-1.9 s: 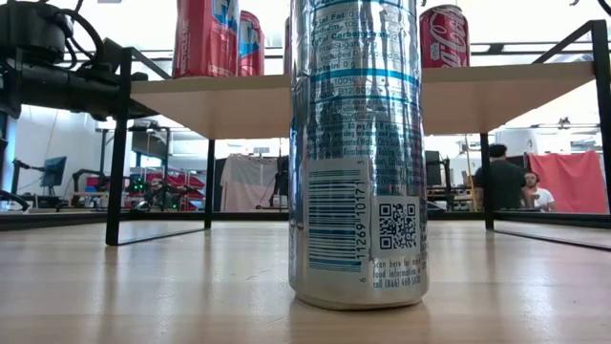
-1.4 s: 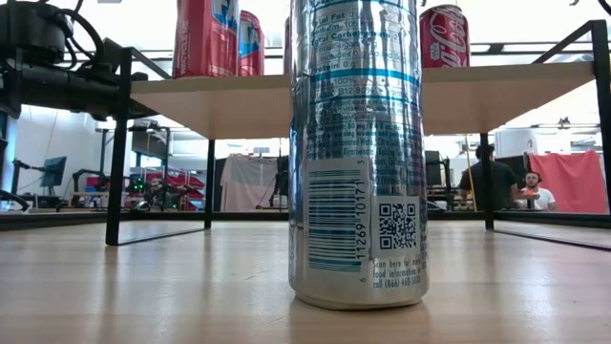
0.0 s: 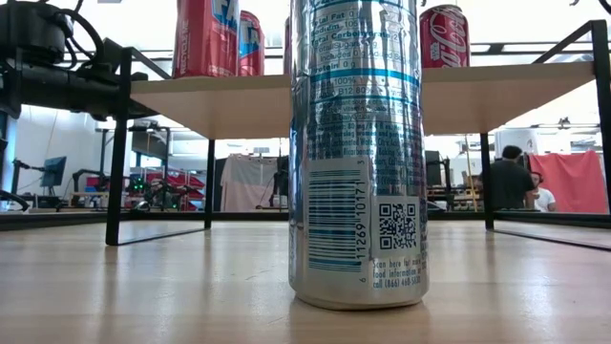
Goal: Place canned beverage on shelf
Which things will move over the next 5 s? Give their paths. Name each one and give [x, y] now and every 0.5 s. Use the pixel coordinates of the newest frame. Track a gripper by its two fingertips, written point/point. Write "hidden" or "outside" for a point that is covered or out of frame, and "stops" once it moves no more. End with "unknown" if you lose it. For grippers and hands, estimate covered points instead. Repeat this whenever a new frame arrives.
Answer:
robot's right gripper: outside outside outside outside outside outside stops

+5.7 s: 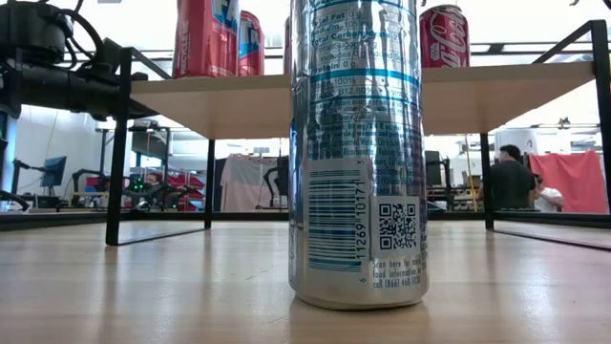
robot's right gripper: outside/[391, 7] outside/[397, 4] outside/[397, 3] outside/[394, 6] outside/[396, 6] outside/[400, 2] outside outside/[405, 2] outside/[405, 5] outside/[411, 11] outside/[400, 6]

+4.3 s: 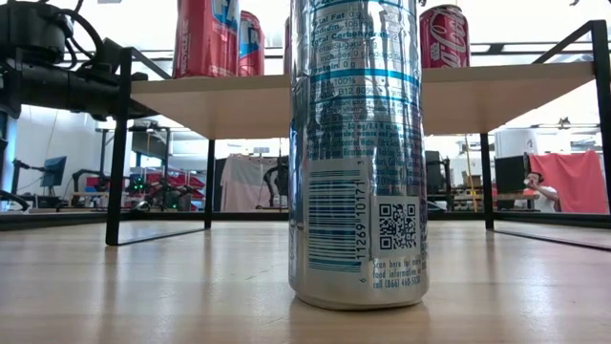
robot's right gripper: outside/[412, 9] outside/[405, 9] outside outside outside/[390, 11] outside/[385, 14] outside/[387, 13] outside/[399, 18] outside/[399, 10] outside/[399, 13] outside/[405, 6]

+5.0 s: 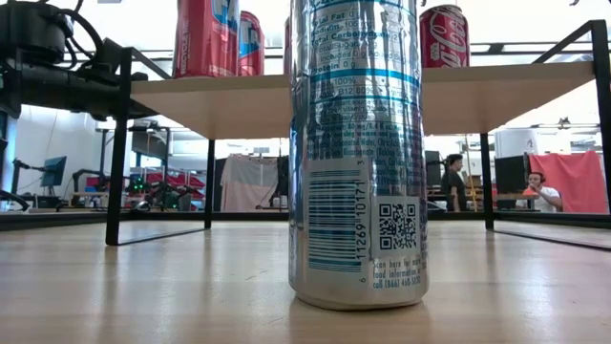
robot's right gripper: outside/[405, 6] [375, 2]/[410, 21] [370, 1]/[419, 26] outside/[415, 26] outside/[403, 21] outside/[401, 20] outside/[400, 18] outside/[400, 14] outside/[400, 10] outside/[398, 17] [373, 0]/[400, 18]

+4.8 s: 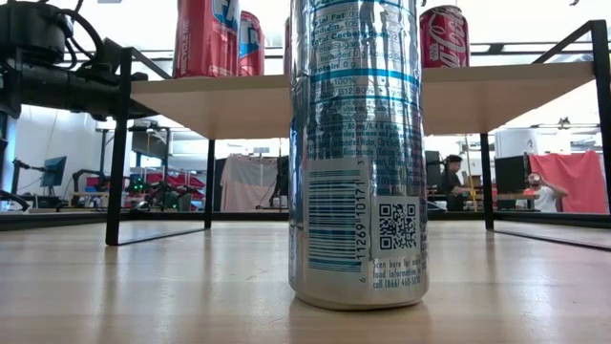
robot's right gripper: [374, 0]/[398, 18] [370, 3]/[402, 21] [370, 10]/[402, 25] [369, 12]/[404, 27] [369, 12]/[403, 27] [367, 9]/[407, 28] [364, 5]/[405, 29] [362, 9]/[403, 31] [366, 14]/[396, 30] [362, 22]/[394, 35] [363, 22]/[396, 35]

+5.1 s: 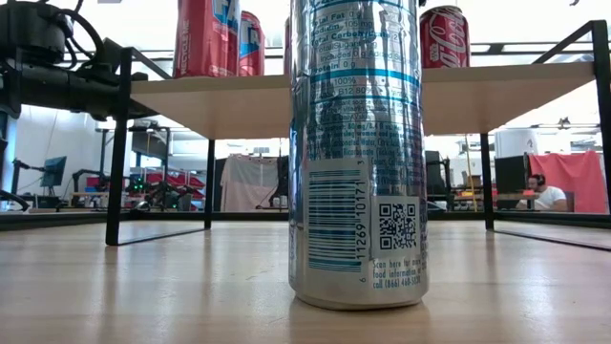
robot's right gripper: [363, 21]/[394, 35] [358, 20]/[397, 38] [360, 8]/[408, 32] outside outside outside outside outside outside outside outside

